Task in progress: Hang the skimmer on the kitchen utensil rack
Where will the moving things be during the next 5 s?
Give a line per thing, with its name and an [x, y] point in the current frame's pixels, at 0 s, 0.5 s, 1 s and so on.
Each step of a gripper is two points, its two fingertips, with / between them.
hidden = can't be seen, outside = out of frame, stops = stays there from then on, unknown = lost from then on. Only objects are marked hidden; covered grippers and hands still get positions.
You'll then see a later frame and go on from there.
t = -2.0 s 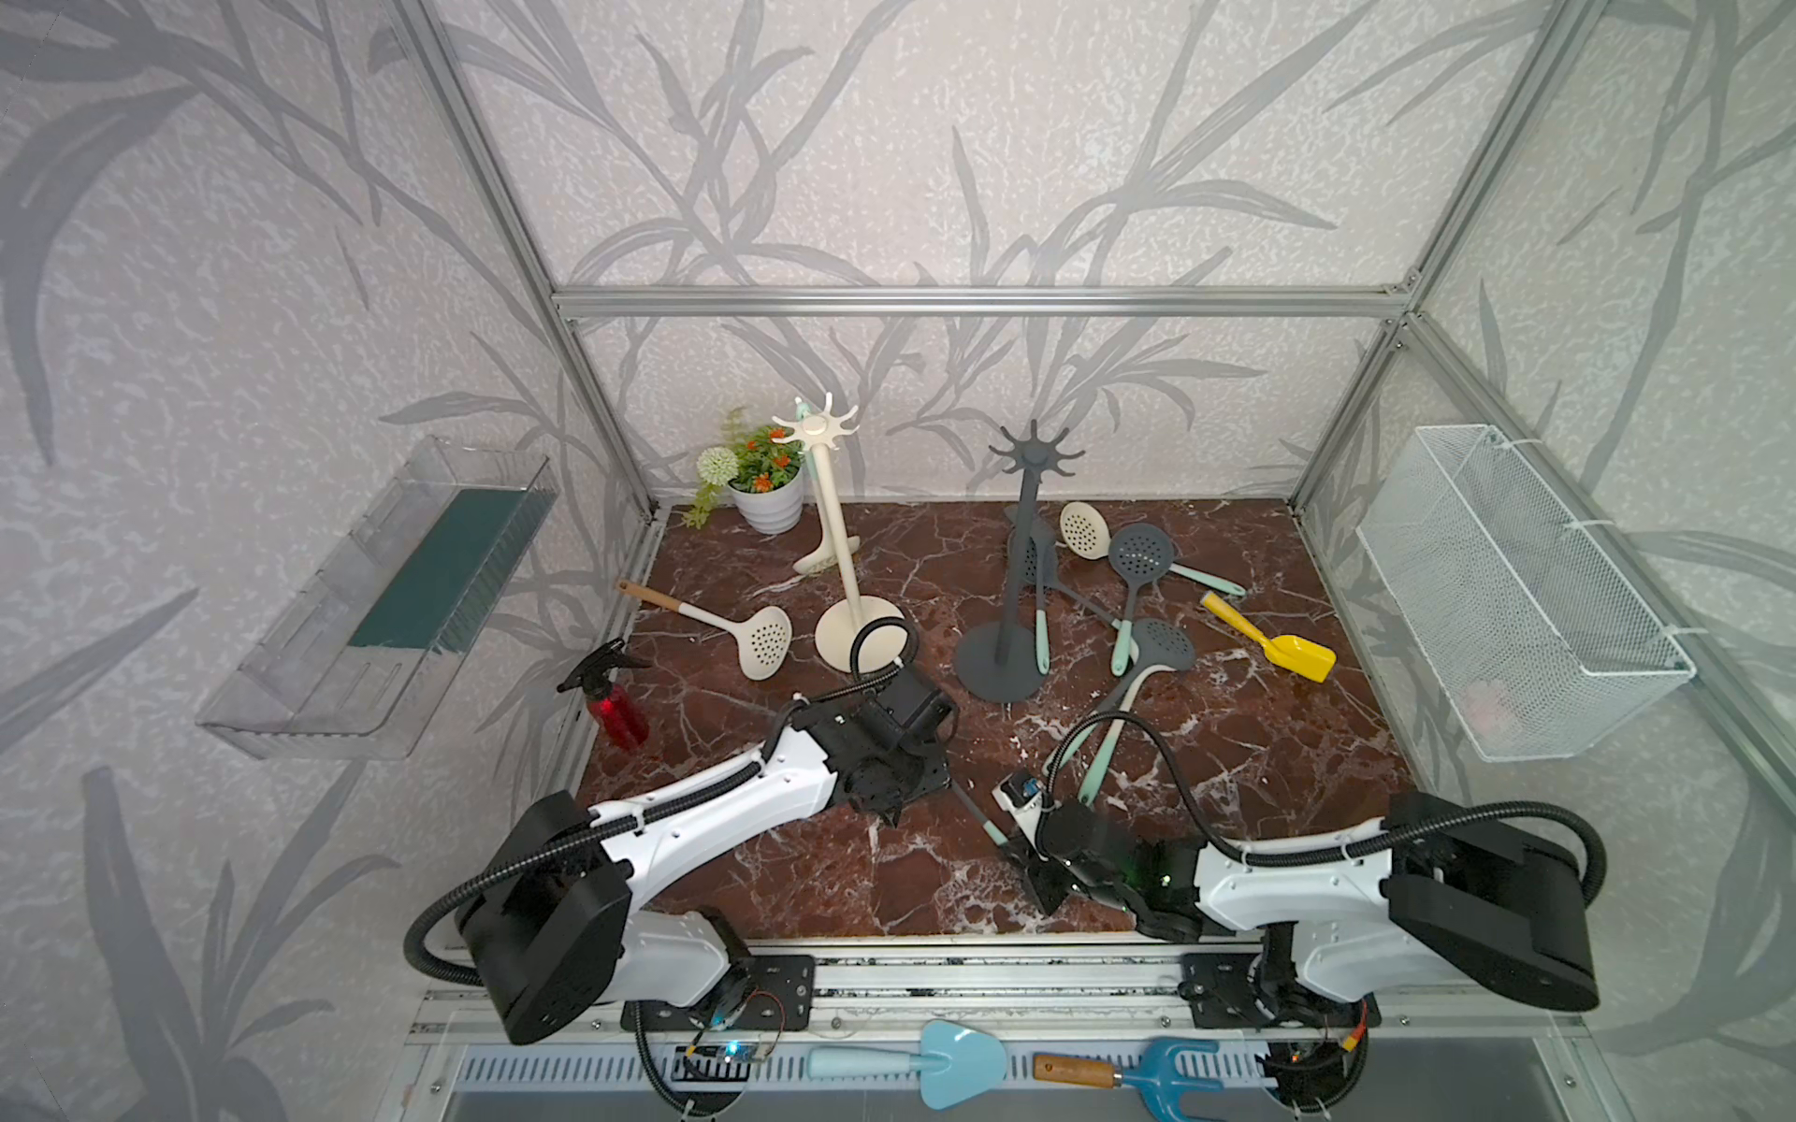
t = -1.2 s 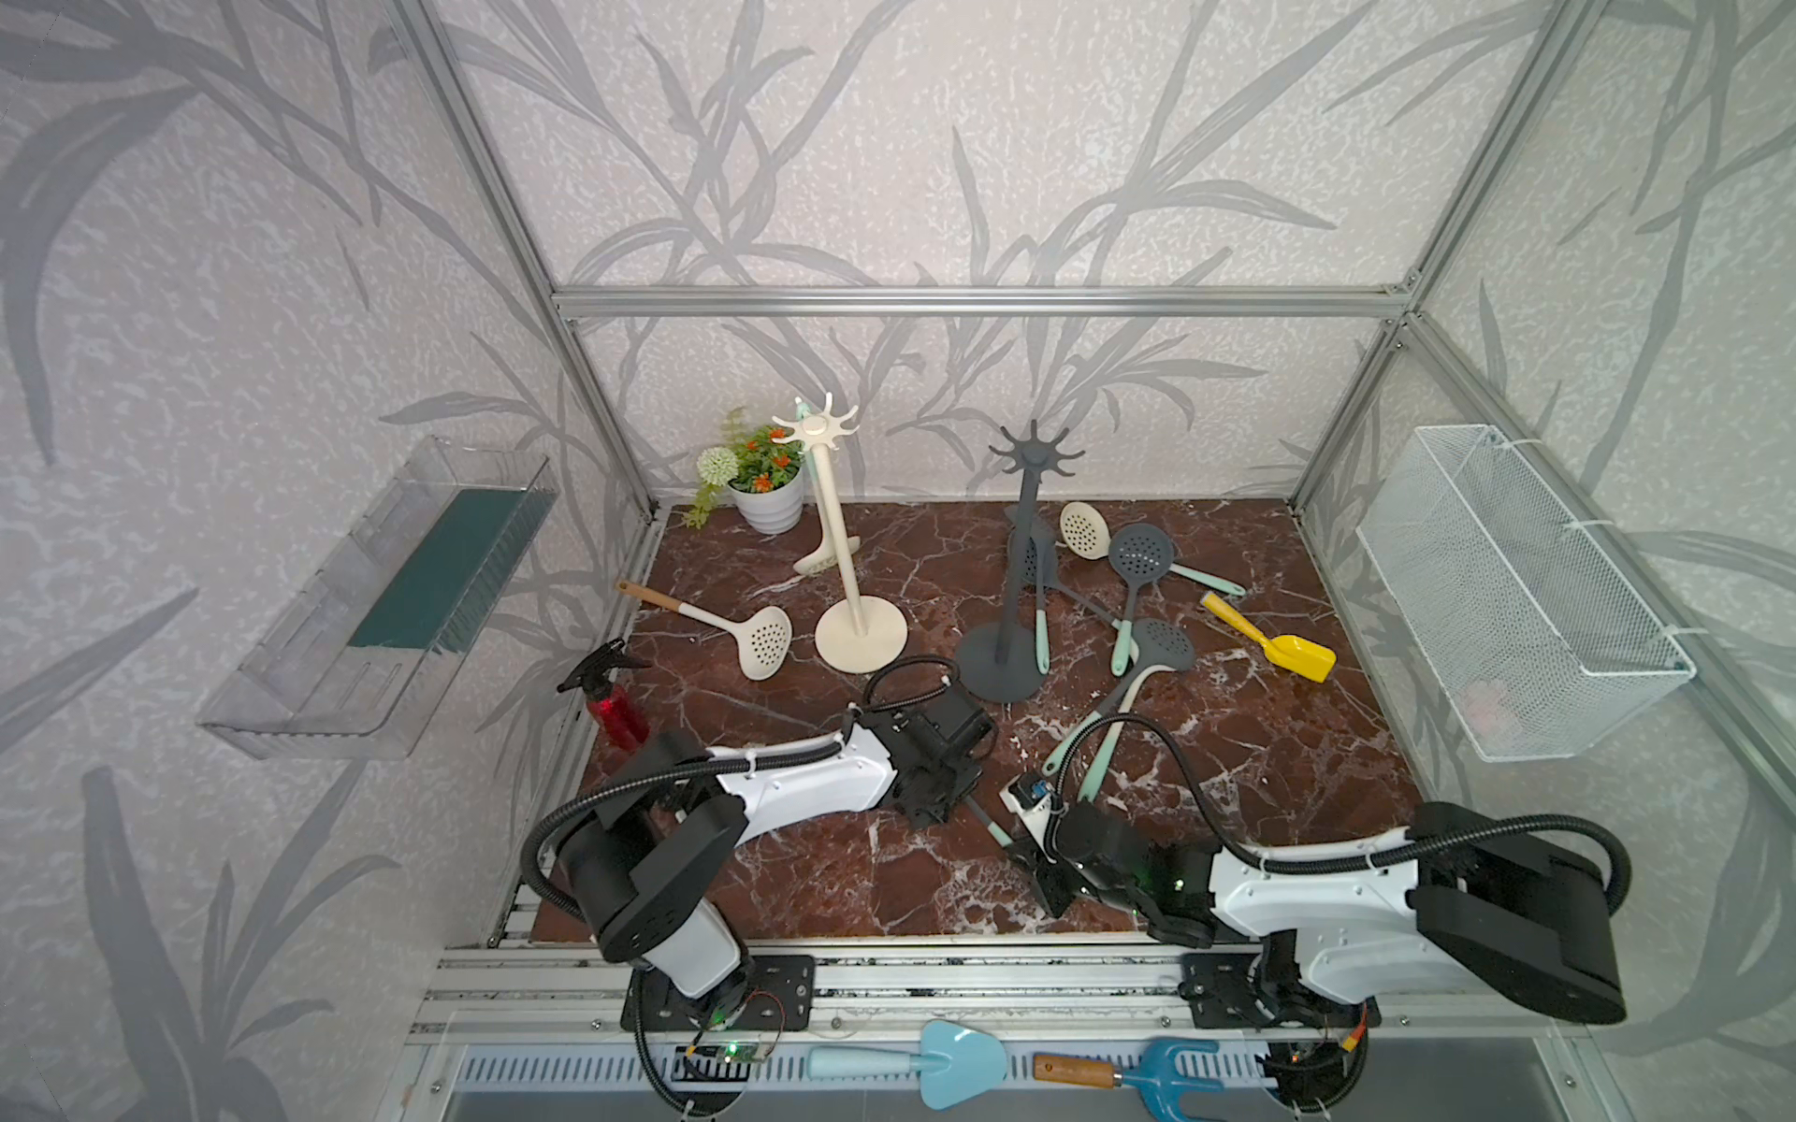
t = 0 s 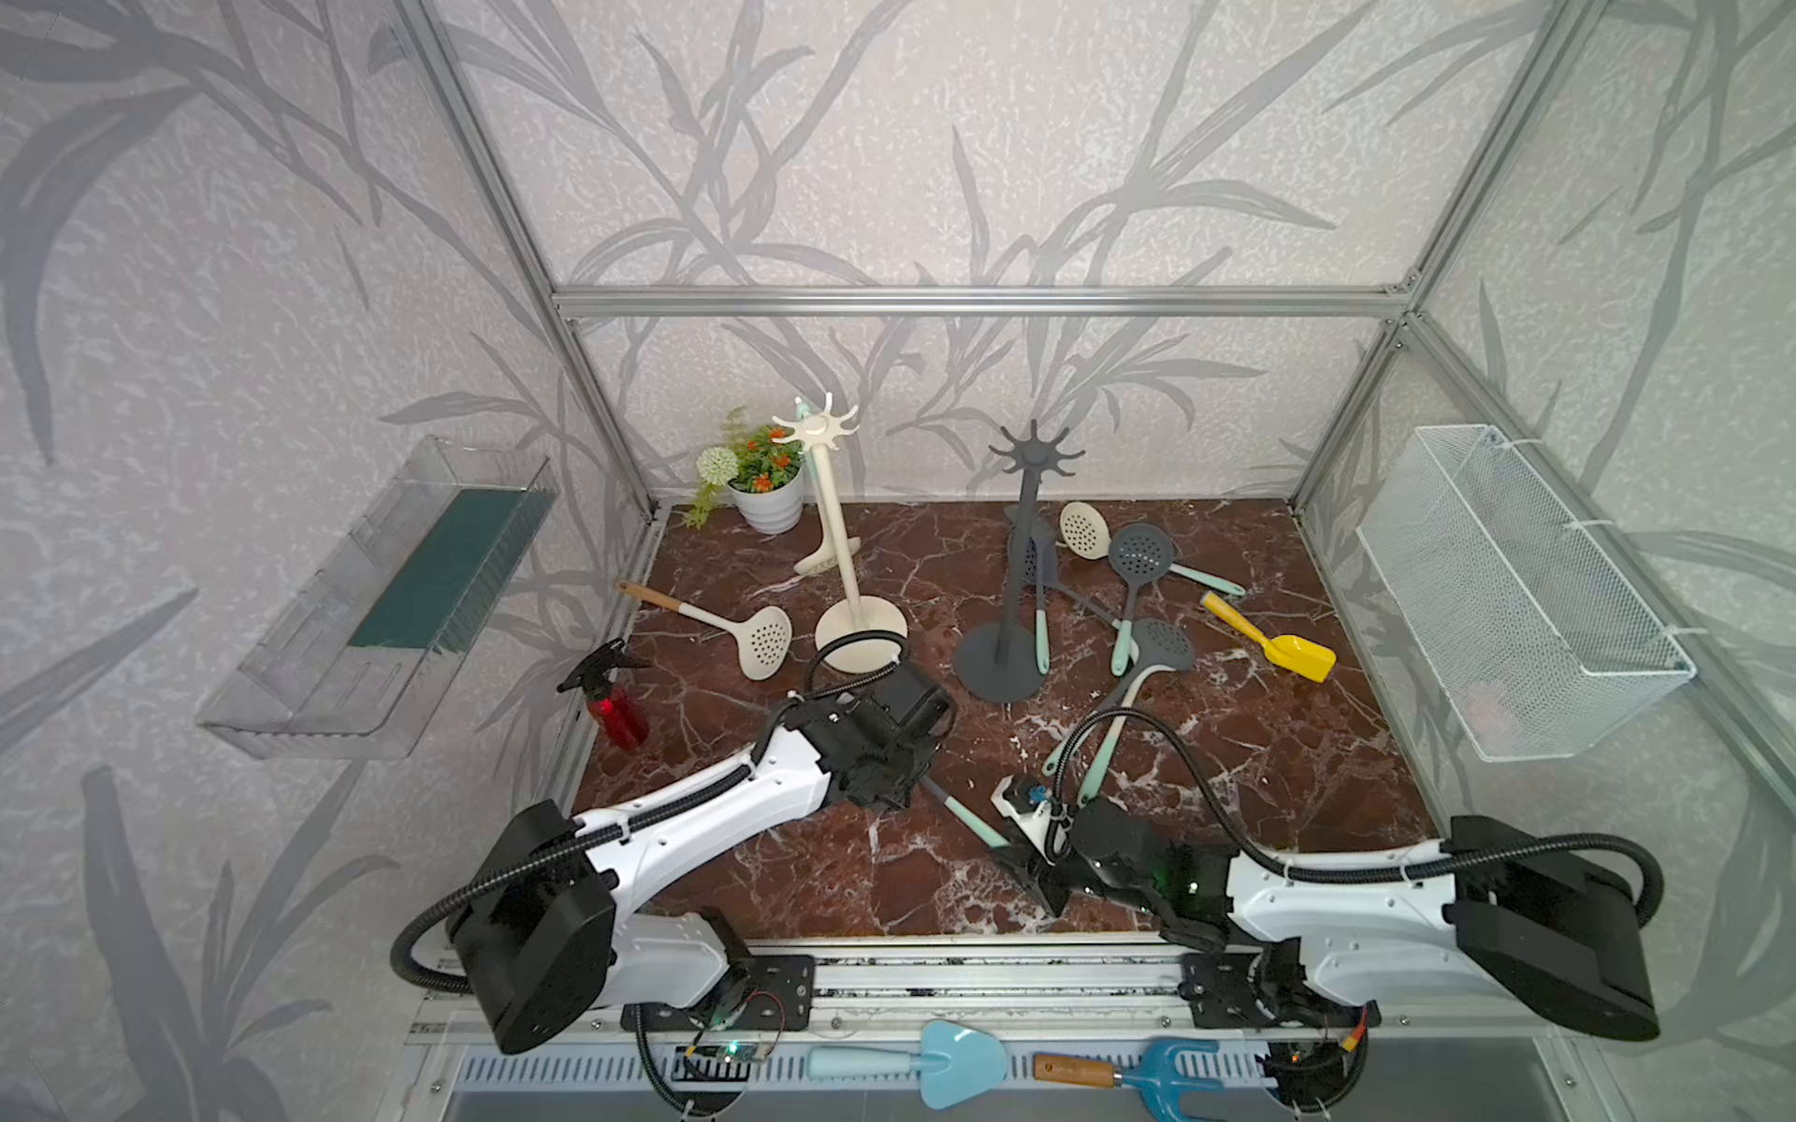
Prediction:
gray skimmer with mint handle: [915, 771] [912, 745] [919, 713] [923, 693] [921, 679] [918, 676] [902, 684] [864, 656] [810, 613] [755, 569] [762, 552]
robot's left gripper: [916, 764]/[917, 763] [913, 764]/[918, 759] [908, 684]/[956, 669] [922, 691]/[941, 738] [951, 682]/[951, 732] [959, 692]/[958, 708] [946, 692]/[946, 693] [891, 663]/[892, 664] [820, 594]/[820, 594] [771, 544]/[771, 544] [777, 519]/[777, 520]
robot's right gripper: [988, 851]/[1002, 829] [980, 829]/[983, 823] [1001, 809]/[1006, 804] [1007, 767]/[1011, 765] [1012, 759]/[1015, 760] [1005, 754]/[1007, 757] [1026, 716]/[1035, 726] [1062, 680]/[1077, 671] [1054, 684]/[1074, 669] [1007, 686]/[1033, 655] [1005, 684]/[1032, 650]

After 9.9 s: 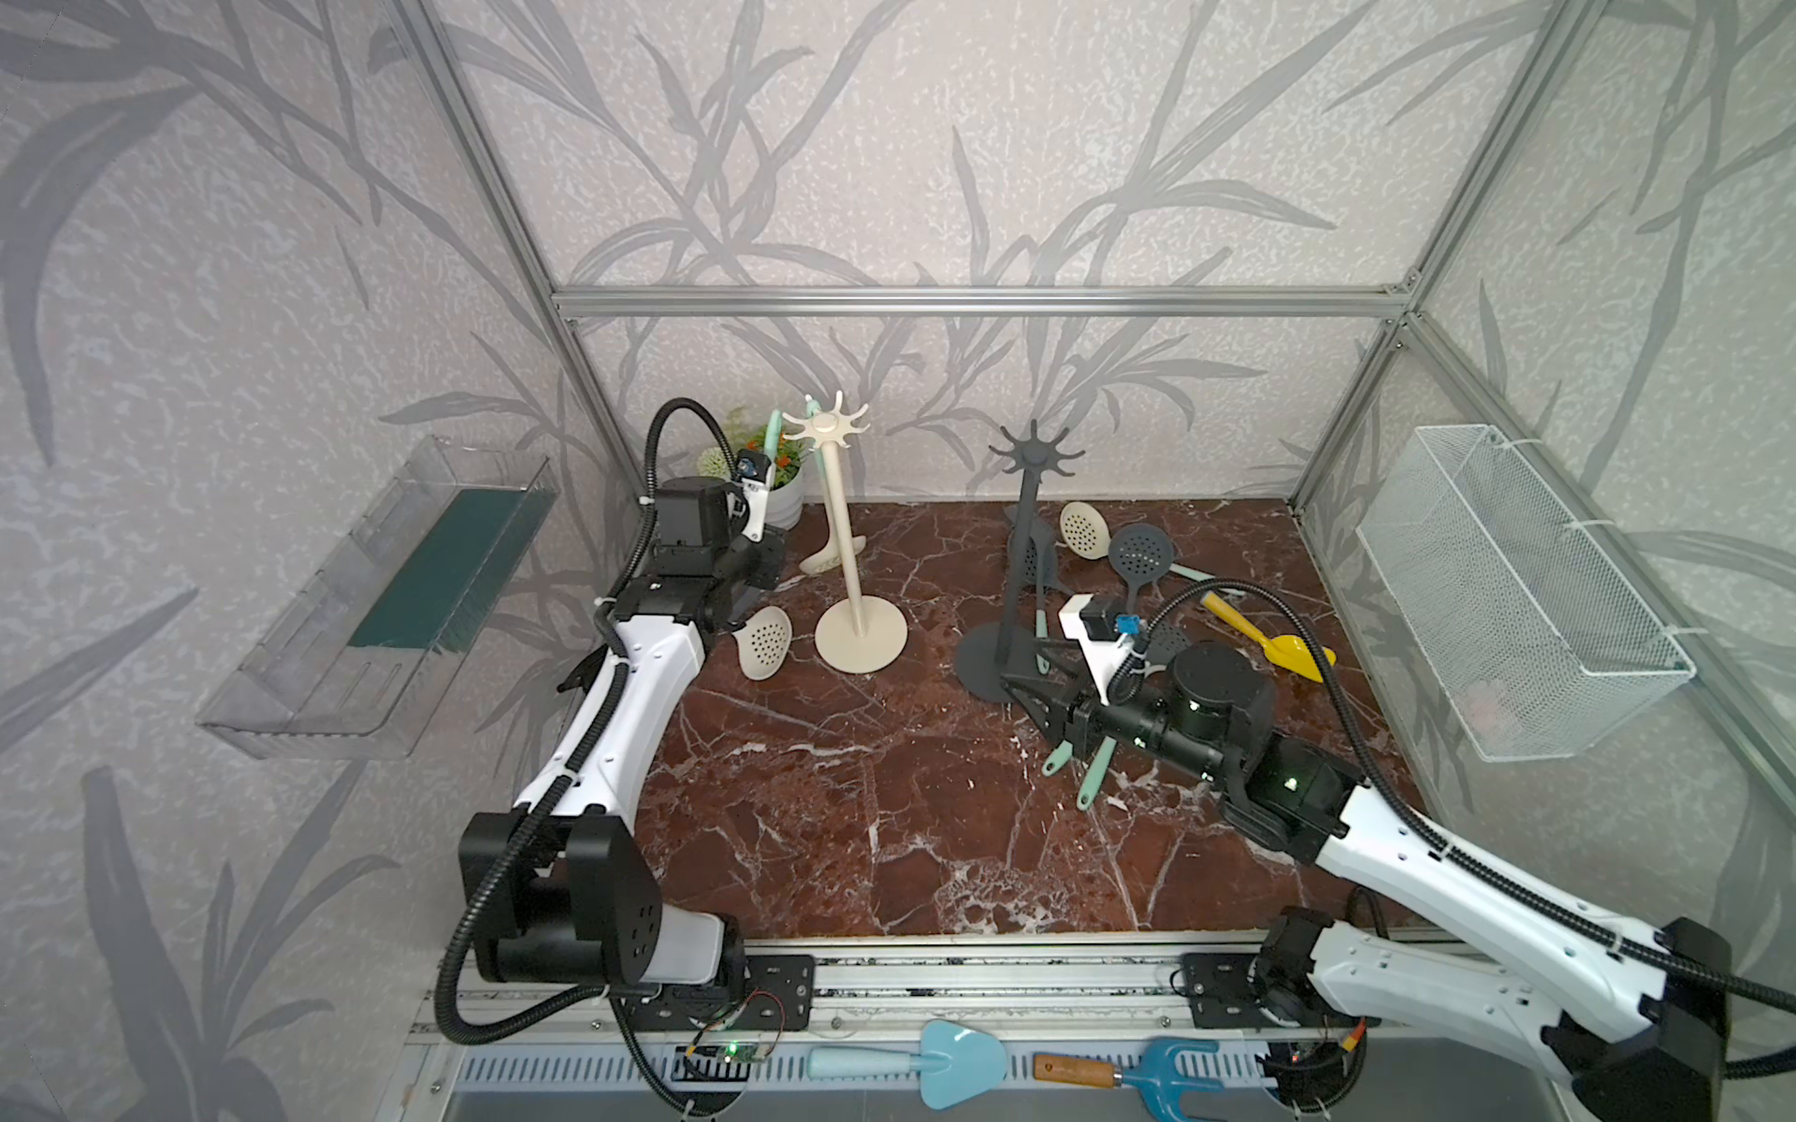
gray skimmer with mint handle: [760, 541] [760, 536] [760, 533] [765, 533] [774, 533] [787, 533] [806, 533] stops
robot's left gripper: [770, 527]/[771, 528] [771, 516]/[772, 517] [773, 519]/[774, 519] [768, 519]/[768, 519] [771, 521]/[772, 521] [765, 541]/[803, 552] [754, 637]/[794, 630] [730, 672]/[763, 653] [704, 645]/[727, 626] [703, 625]/[724, 607] [702, 628]/[717, 614]
robot's right gripper: [1003, 682]/[1030, 649] [1003, 682]/[1030, 649] [1003, 682]/[1030, 649] [1003, 684]/[1030, 651] [1003, 684]/[1030, 651] [1002, 686]/[1032, 650] [1006, 709]/[1037, 675] [1008, 719]/[1039, 687] [997, 737]/[1024, 702] [981, 744]/[1004, 707] [979, 744]/[1002, 706]

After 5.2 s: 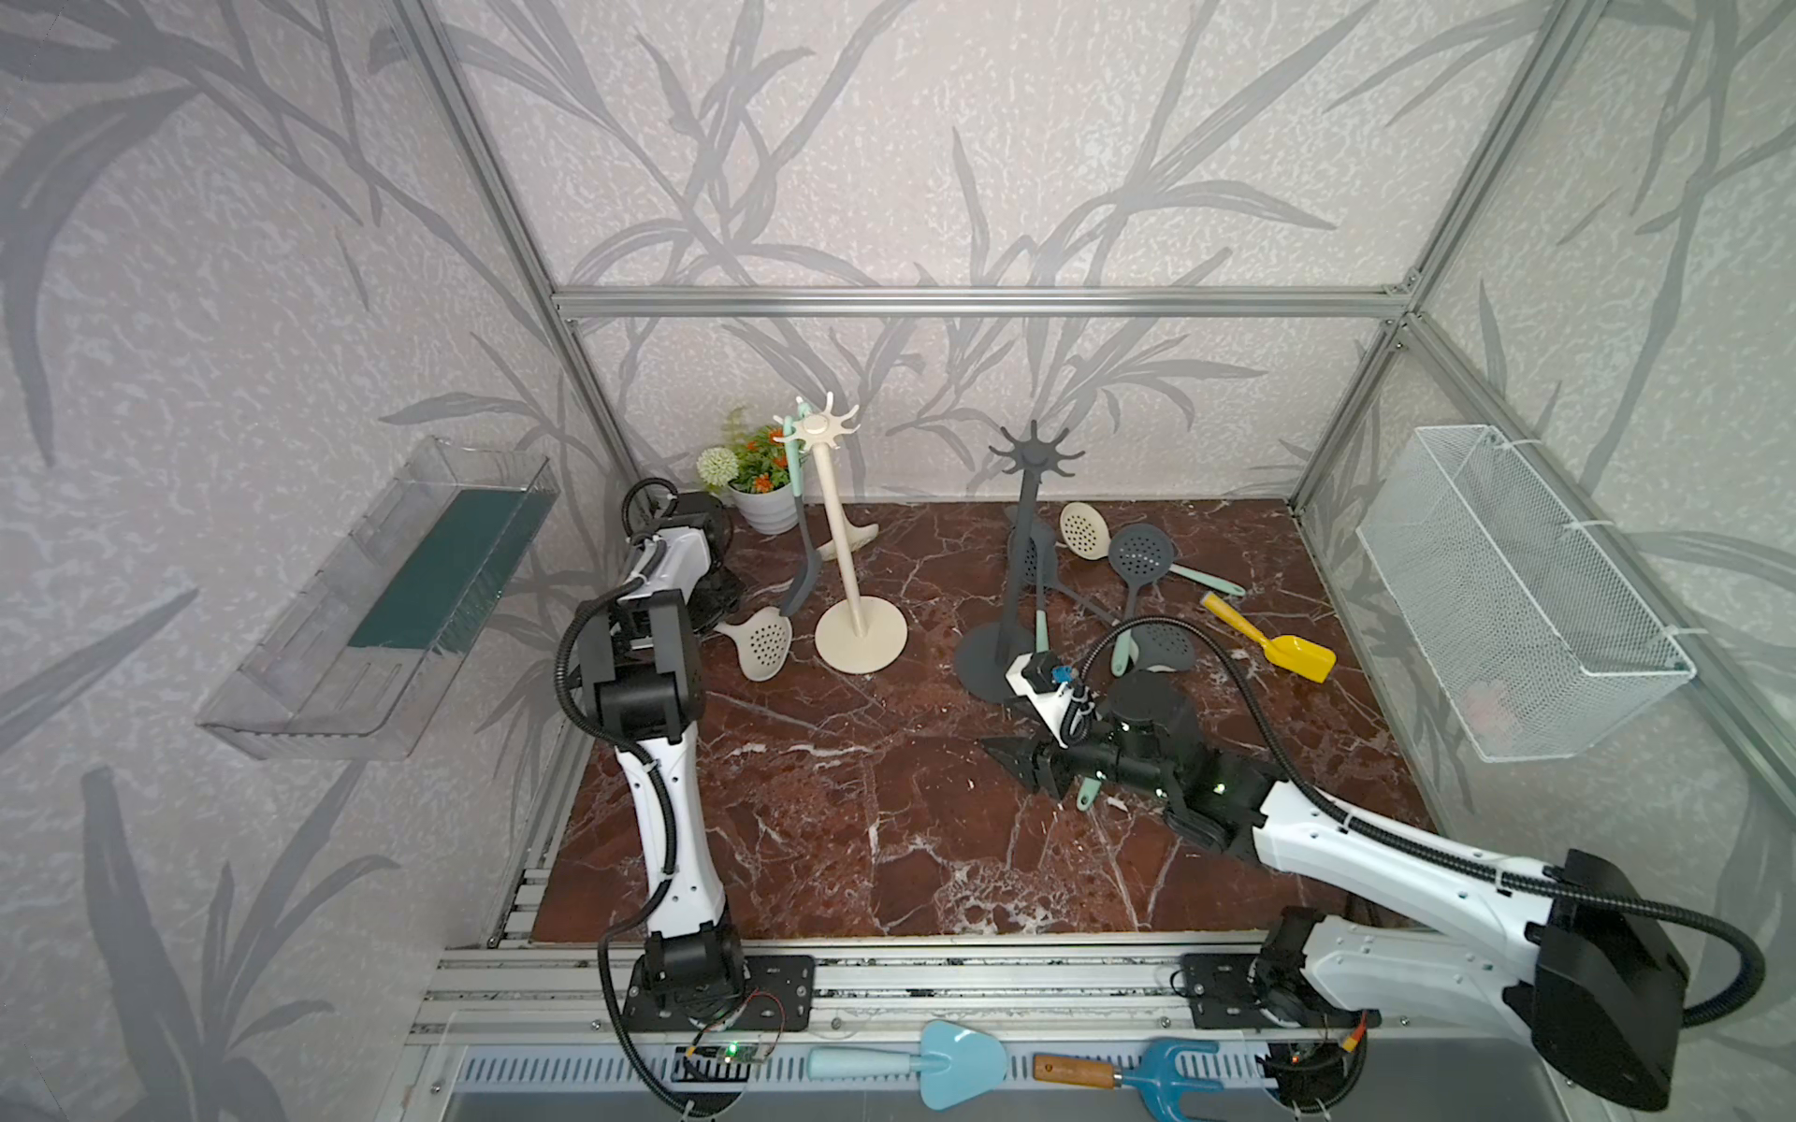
cream skimmer with wooden handle: [727, 628] [722, 649] [753, 688] [776, 720] [793, 736] [808, 721] [842, 715] [905, 722] [922, 722] [925, 716] [887, 701]
robot's left gripper: [708, 626]/[715, 620] [716, 640]/[719, 637] [747, 678]/[751, 675] [765, 706]/[768, 704] [783, 707]/[786, 705] [790, 691]/[793, 690] [867, 674]/[870, 675] [938, 695]/[941, 696] [953, 700]/[956, 701] [946, 688]/[961, 695] [940, 681]/[943, 682]
robot's right gripper: [980, 743]/[1003, 706] [984, 738]/[1007, 700] [999, 737]/[1023, 699] [1009, 746]/[1033, 709] [1008, 750]/[1033, 716] [996, 750]/[1020, 718] [973, 690]/[1001, 666] [938, 628]/[971, 616] [940, 622]/[950, 619] stops

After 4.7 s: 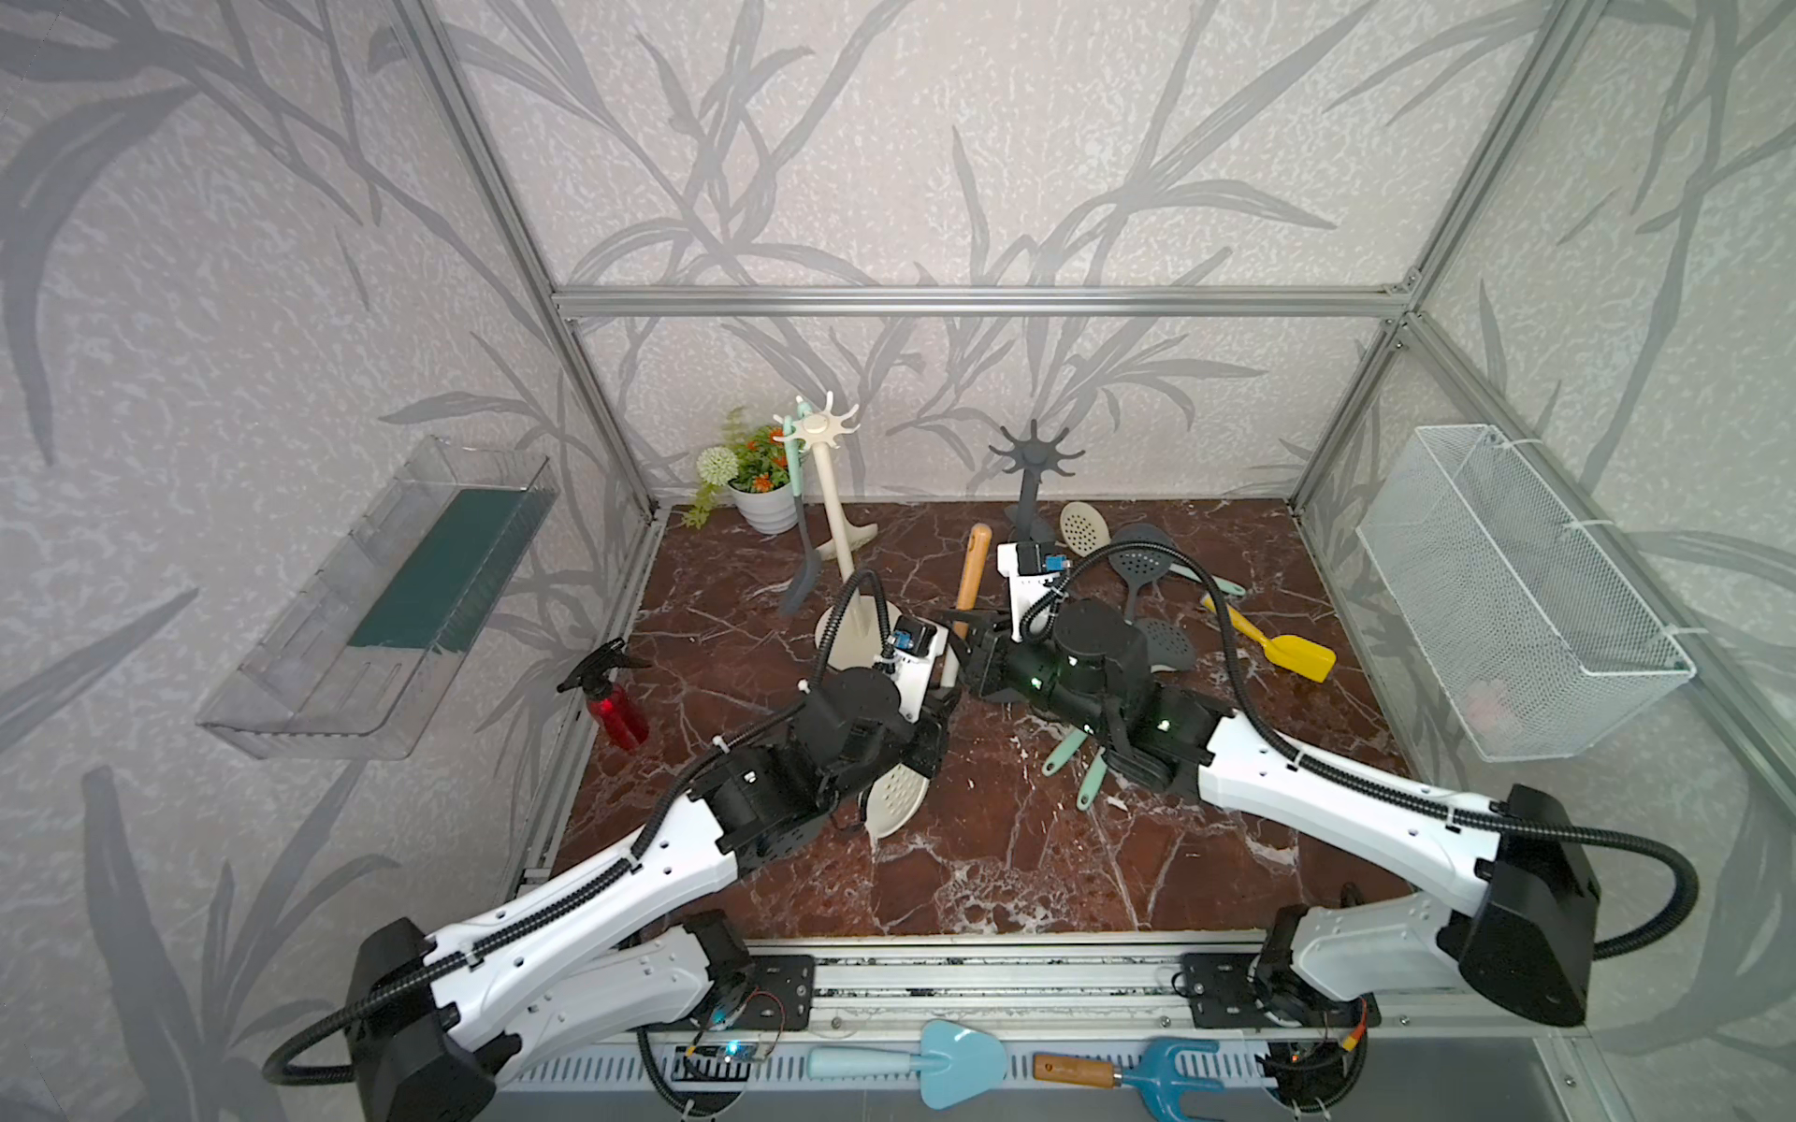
cream skimmer with wooden handle: [926, 712] [862, 693] [769, 651] [769, 637] [769, 623] [769, 609] stops
robot's left gripper: [953, 687]/[960, 690] [885, 661]/[888, 662] [788, 620]/[791, 621] [771, 593]/[774, 593] [786, 584]/[790, 584] stops
robot's right gripper: [938, 618]/[946, 616] [946, 637]/[978, 620] [973, 671]/[1005, 642] [969, 681]/[1000, 647] stops

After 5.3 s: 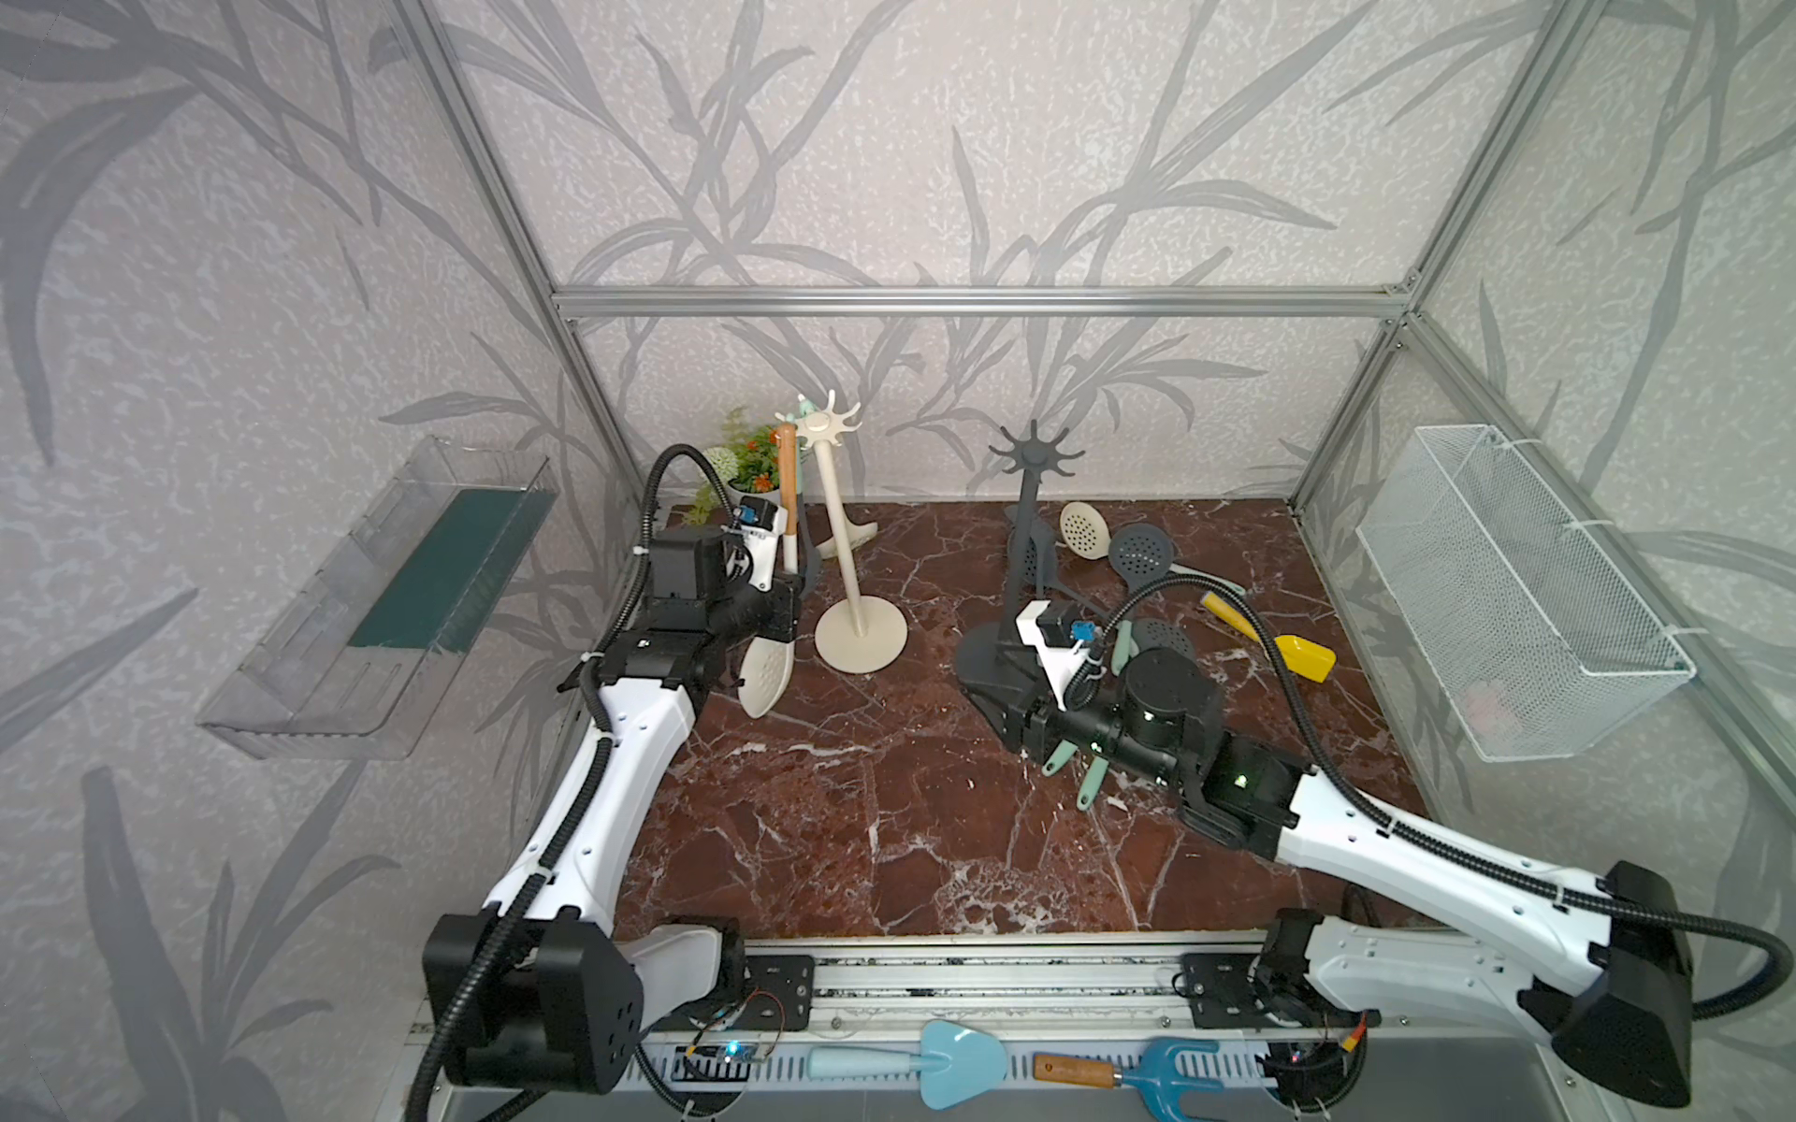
cream skimmer with wooden handle: [777, 600] [779, 594] [799, 573] [797, 579] [803, 561] [802, 546] stops
robot's left gripper: [799, 579]/[803, 580] [800, 577]/[806, 579] [790, 588]/[817, 595] [767, 597]/[820, 603] [802, 656]/[862, 670] [841, 673]/[904, 699] stops
robot's right gripper: [963, 687]/[992, 651] [967, 687]/[997, 650] [968, 688]/[999, 651] [991, 688]/[1029, 659] [1101, 678]/[1140, 683] [1124, 677]/[1154, 691] [1112, 653]/[1135, 668] [1099, 651]/[1111, 666] [1109, 630]/[1115, 638] [1085, 637]/[1103, 660] [1077, 639]/[1089, 657]

